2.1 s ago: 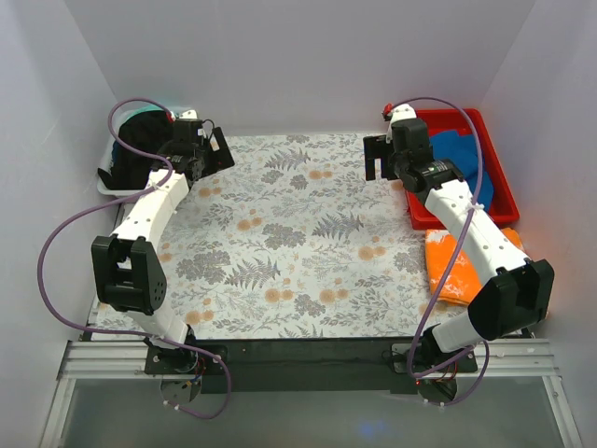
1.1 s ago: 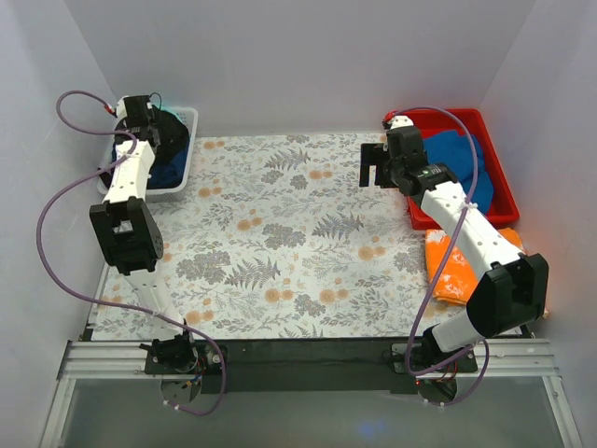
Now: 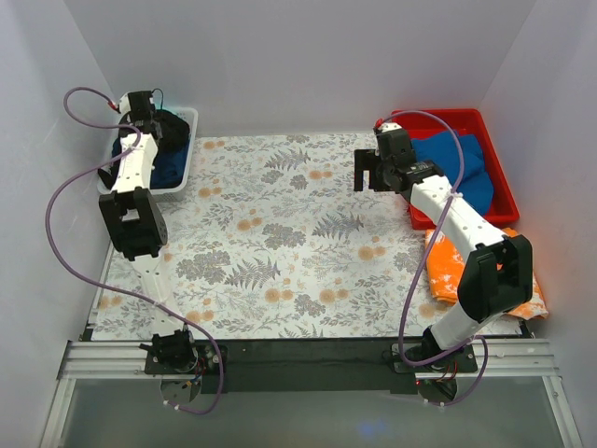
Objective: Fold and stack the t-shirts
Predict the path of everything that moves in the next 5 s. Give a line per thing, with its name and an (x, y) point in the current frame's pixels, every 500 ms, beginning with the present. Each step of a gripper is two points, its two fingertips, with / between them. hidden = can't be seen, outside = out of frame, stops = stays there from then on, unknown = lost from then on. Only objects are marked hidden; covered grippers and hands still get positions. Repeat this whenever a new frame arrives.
black t-shirt: (145, 141) (163, 135) (220, 152) (276, 177) (291, 197) (303, 214) (300, 214) (299, 214) (297, 214) (301, 213) (305, 212)
robot's left gripper: (165, 140)/(167, 138) (152, 80)/(154, 77) (185, 49)/(186, 47) (289, 133)/(291, 132) (344, 221)/(346, 221) (299, 216)/(328, 222) (252, 212)/(279, 204) (243, 223)/(267, 212) (237, 234)/(256, 223) (237, 232)/(238, 231) (230, 235)/(231, 233)
robot's right gripper: (358, 183)/(388, 182) (365, 165)/(396, 166) (387, 125)/(422, 129) (403, 143)/(441, 147) (397, 146)/(434, 147) (385, 154)/(420, 153) (325, 194)/(354, 181) (323, 234)/(344, 225) (327, 243)/(331, 242) (366, 227)/(366, 227) (414, 219)/(414, 219)

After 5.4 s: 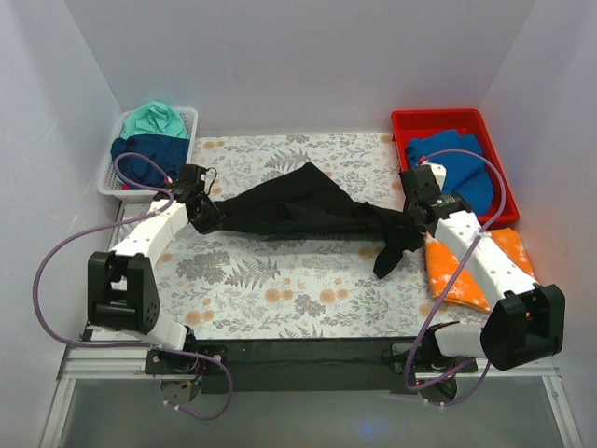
black t-shirt: (308, 212) (294, 233) (294, 233) (294, 233) (294, 233) (294, 233) (294, 233) (292, 243) (293, 249) (295, 249) (286, 229)
robot's left gripper: (219, 228)/(220, 227) (197, 260)/(209, 249) (206, 249)/(217, 238) (208, 247)/(219, 236) (207, 249)/(219, 238) (203, 247)/(216, 236) (204, 246)/(216, 234) (205, 240)/(217, 229) (205, 235)/(217, 224) (214, 219)/(225, 210) (213, 231)/(225, 223)
robot's right gripper: (415, 224)/(415, 224) (423, 230)/(432, 232) (347, 213)/(358, 211) (315, 226)/(324, 221) (307, 231)/(316, 225) (318, 227)/(318, 227) (337, 242)/(337, 242) (355, 304)/(355, 304) (371, 317)/(381, 314) (366, 277)/(377, 275) (346, 221)/(355, 221)

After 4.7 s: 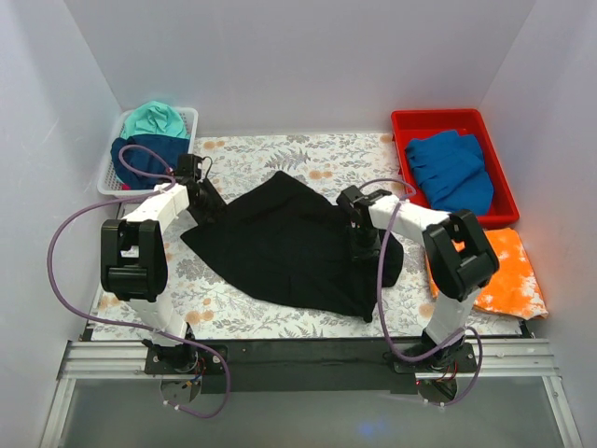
black t-shirt: (295, 247) (281, 214) (278, 203) (278, 203) (283, 206) (289, 209) (289, 209) (289, 209) (292, 212) stops
robot's left gripper: (214, 221)/(226, 212) (212, 233)/(224, 224) (214, 219)/(226, 210) (215, 220)/(227, 211) (214, 232)/(226, 223) (214, 240)/(226, 230) stops
robot's right gripper: (360, 267)/(370, 266) (341, 192)/(350, 192) (344, 179)/(354, 177) (330, 211)/(339, 208) (339, 233)/(348, 230) (352, 255)/(361, 253) (357, 251)/(367, 249) (340, 231)/(349, 229) (346, 267)/(355, 264) (361, 289)/(371, 286) (361, 277)/(371, 275)

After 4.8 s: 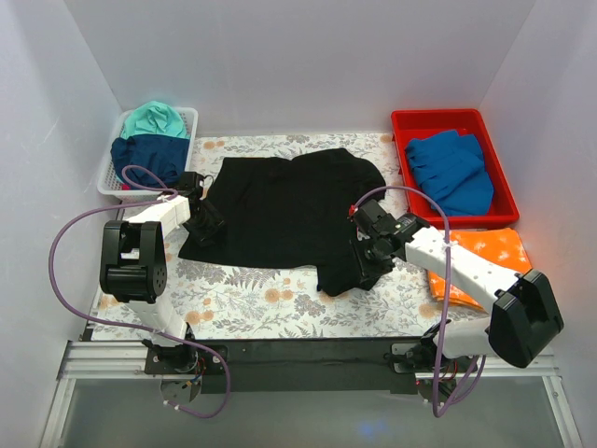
black t-shirt: (294, 215) (294, 215) (294, 216) (295, 217) (296, 218) (296, 218) (296, 219) (298, 225) stops
robot's left gripper: (215, 242)/(226, 232) (215, 242)/(226, 232) (215, 242)/(226, 233) (215, 242)/(226, 233) (215, 242)/(226, 233) (215, 242)/(226, 233) (214, 243)/(225, 233) (202, 250)/(215, 240) (184, 266)/(198, 253) (185, 275)/(197, 263) (182, 276)/(192, 265)
robot's right gripper: (360, 279)/(370, 276) (358, 270)/(367, 268) (355, 258)/(364, 256) (363, 290)/(372, 288) (364, 307)/(377, 304) (356, 307)/(368, 303) (364, 307)/(364, 307) (388, 306)/(388, 306) (397, 303)/(397, 303) stops

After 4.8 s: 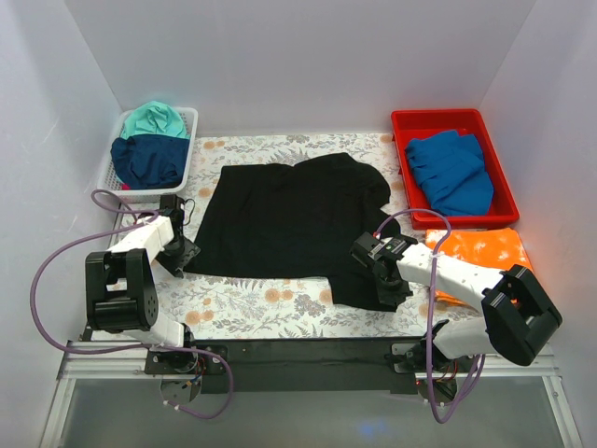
black t-shirt: (299, 227) (299, 228) (297, 212) (299, 169) (306, 146) (315, 147) (297, 176) (274, 131) (276, 158) (279, 188) (279, 209)
robot's left gripper: (181, 276)/(192, 265) (189, 270)/(191, 268) (184, 240)/(185, 238) (164, 149)/(166, 146) (169, 94)/(170, 92) (130, 61)/(133, 60) (128, 67)/(130, 65) (132, 57)/(134, 55) (99, 40)/(101, 38) (96, 39)/(98, 37) (185, 160)/(186, 159)
robot's right gripper: (396, 303)/(396, 303) (396, 303)/(396, 303) (385, 254)/(385, 254) (416, 130)/(416, 130) (443, 74)/(443, 74) (511, 44)/(511, 44) (462, 4)/(462, 4) (421, 16)/(421, 16) (563, 18)/(563, 18) outside (360, 117)/(360, 117)

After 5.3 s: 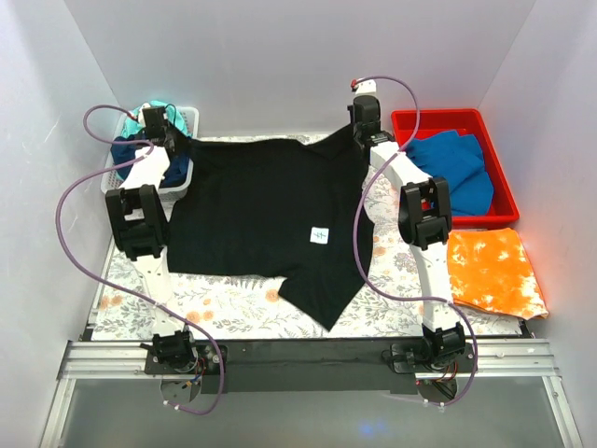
black t-shirt: (278, 217) (280, 212) (280, 212) (279, 212) (283, 219) (295, 233) (301, 239) stops
robot's left gripper: (186, 143)/(188, 141) (178, 137)/(196, 118) (207, 149)/(231, 134) (204, 217)/(228, 201) (199, 230)/(223, 212) (189, 242)/(214, 222) (194, 246)/(219, 226) (211, 241)/(234, 222) (191, 265)/(216, 246) (185, 277)/(209, 255) (182, 278)/(199, 251)
robot's right gripper: (364, 119)/(364, 119) (348, 111)/(375, 108) (343, 177)/(361, 175) (346, 249)/(358, 248) (349, 262)/(359, 260) (376, 291)/(387, 291) (374, 260)/(389, 260) (358, 243)/(372, 241) (359, 243)/(372, 241) (358, 259)/(371, 257) (357, 257)/(370, 255)

